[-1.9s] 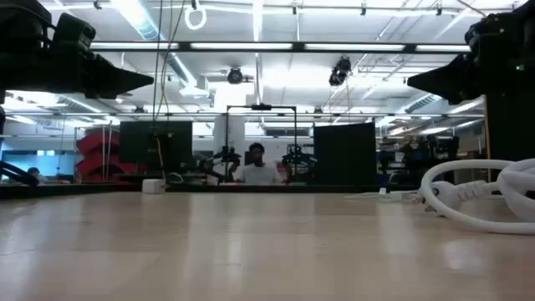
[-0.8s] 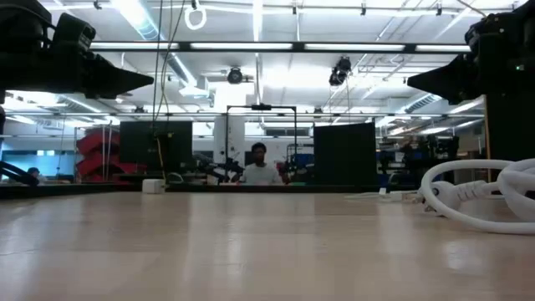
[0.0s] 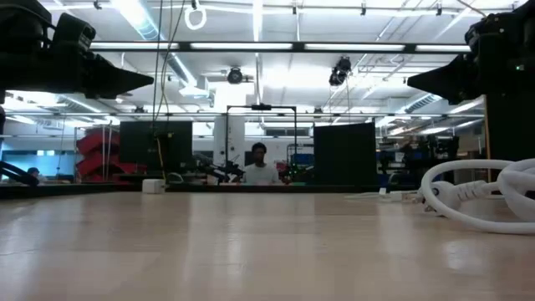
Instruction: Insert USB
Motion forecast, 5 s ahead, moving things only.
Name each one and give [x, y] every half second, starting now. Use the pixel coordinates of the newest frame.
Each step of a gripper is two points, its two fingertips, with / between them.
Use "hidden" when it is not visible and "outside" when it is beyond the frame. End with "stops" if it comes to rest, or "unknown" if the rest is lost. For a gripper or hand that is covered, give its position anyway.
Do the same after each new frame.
robot's left gripper: [151, 81]/[151, 81] [151, 81]/[151, 81] [151, 81]/[151, 81] [151, 81]/[151, 81] [149, 56]/[149, 56] [137, 14]/[137, 14] [164, 54]/[164, 54] [190, 97]/[197, 95] [161, 136]/[176, 143] [148, 161]/[166, 169] [149, 173]/[165, 180]

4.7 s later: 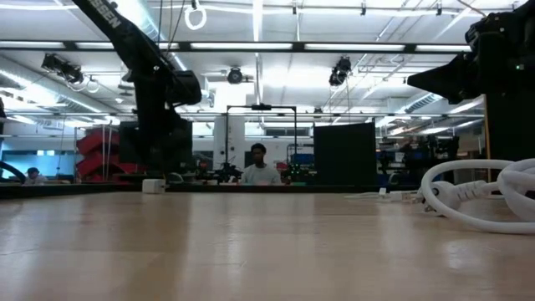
white USB wall charger: [154, 186] [154, 186] [154, 186] [154, 186] [152, 182] [187, 164] [237, 128] [282, 114] [301, 108] [309, 84] [315, 62]
robot's left gripper: [149, 168]/[166, 176] [151, 174]/[167, 178] [148, 174]/[165, 178] [146, 180]/[160, 183] [146, 189]/[158, 192] [177, 177]/[185, 173] [249, 119]/[248, 110] [293, 114]/[291, 120] [311, 97]/[311, 104] [314, 77]/[315, 88] [320, 43]/[319, 52]
robot's right gripper: [408, 81]/[408, 82] [409, 81]/[408, 82] [408, 81]/[408, 82] [408, 81]/[408, 82] [408, 81]/[408, 82] [409, 81]/[408, 82] [408, 80]/[408, 81] [409, 74]/[408, 76] [415, 65]/[413, 68] [411, 90]/[409, 94] [385, 82]/[382, 89]

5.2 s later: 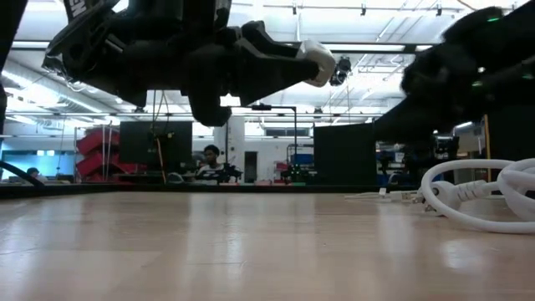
white USB wall charger: [316, 64] [315, 71] [315, 73] [292, 46] [237, 4] [223, 3] [210, 2] [244, 26] [335, 46] [335, 45] [320, 81]
thin white USB cable: [410, 196] [410, 196] [410, 196] [383, 192] [309, 193] [299, 196] [288, 198] stops
robot's left gripper: [321, 57]/[320, 66] [321, 66]/[320, 75] [320, 68]/[319, 76] [296, 35]/[294, 41] outside/[238, 0] outside outside/[213, 0] [258, 21]/[253, 33] [342, 33]/[343, 51] [340, 35]/[340, 52] [300, 47]/[307, 52]
robot's right gripper: [370, 129]/[368, 137] [391, 160]/[392, 162] [402, 201]/[401, 198] [363, 184]/[363, 184] [264, 177]/[264, 177] [242, 199]/[242, 199] [274, 136]/[272, 148] [305, 50]/[287, 83] [324, 16]/[297, 59] [317, 35]/[303, 57] [301, 57]/[292, 74]

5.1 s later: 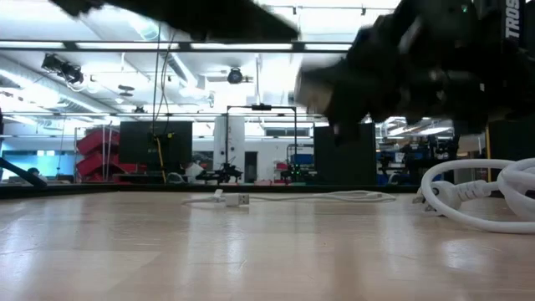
white USB wall charger: [317, 90] [306, 115] [300, 94] [280, 82] [278, 90] [272, 108] [274, 85] [274, 87] [275, 85] [276, 85] [275, 80]
robot's left gripper: [292, 37]/[300, 35] [284, 81]/[300, 68] [286, 80]/[303, 64] [282, 86]/[299, 75] [286, 87]/[295, 82] [281, 96]/[286, 94] [281, 80]/[283, 74] [287, 77]/[288, 71] [288, 76]/[288, 70] [289, 85]/[289, 78] [288, 83]/[291, 74]
robot's right gripper: [294, 87]/[289, 101] [286, 117]/[293, 113] [285, 102]/[293, 95] [267, 92]/[274, 83] [270, 93]/[278, 83] [274, 66]/[291, 50] [286, 108]/[287, 112] [270, 86]/[274, 94] [271, 99]/[273, 103] [269, 99]/[271, 104] [272, 102]/[272, 105]

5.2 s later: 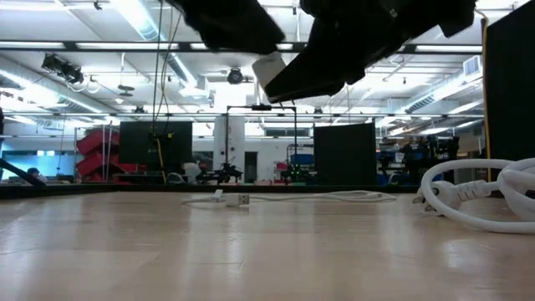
white USB wall charger: [274, 76] [298, 55] [328, 52] [334, 58] [335, 62] [346, 150] [407, 178] [411, 190] stops
thin white USB cable: [288, 198] [288, 198] [288, 198] [288, 198] [288, 198] [288, 198] [288, 198] [288, 198] [288, 198] [291, 198] [293, 188]
robot's left gripper: [280, 52]/[284, 39] [284, 29]/[290, 13] [227, 132]/[229, 133] [224, 188]/[222, 195] [219, 196]/[217, 205] [226, 193]/[224, 201] [229, 192]/[228, 199] [226, 193]/[224, 200] [213, 200]/[209, 207] [218, 220]/[218, 220] [236, 181]/[236, 181]
robot's right gripper: [267, 94]/[268, 98] [287, 70]/[285, 78] [320, 58]/[318, 67] [322, 70]/[320, 78] [322, 72]/[320, 81] [346, 165]/[347, 167] [418, 191]/[415, 191] [423, 200]/[416, 197] [375, 149]/[375, 154] [290, 115]/[291, 123] [273, 141]/[274, 146]

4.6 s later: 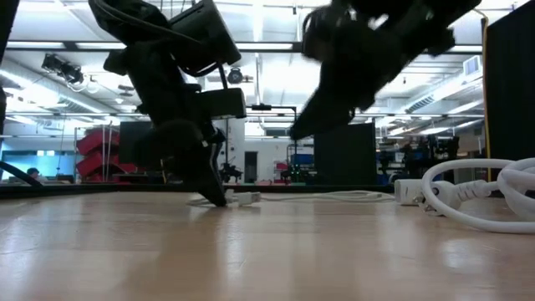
thin white USB cable: [292, 198] [293, 185] [290, 180] [284, 182] [288, 181] [290, 180] [289, 180] [289, 180] [290, 175] [301, 161] [316, 152]
robot's left gripper: [220, 211]/[220, 211] [240, 175]/[240, 175] [253, 146]/[253, 146] [246, 153]/[246, 153] [253, 148]/[253, 148] [255, 147]/[255, 147] [252, 148]/[252, 148] [252, 148]/[252, 148] [243, 134]/[243, 135] [245, 39]/[244, 38] [272, 24]/[270, 15]
robot's right gripper: [291, 135]/[291, 141] [274, 142]/[275, 148] [277, 145]/[277, 148] [273, 137]/[273, 142] [281, 148]/[281, 150] [282, 149]/[282, 149] [281, 147]/[281, 148] [280, 142]/[279, 142] [269, 130]/[269, 130] [266, 102]/[266, 102] [300, 61]/[300, 61]

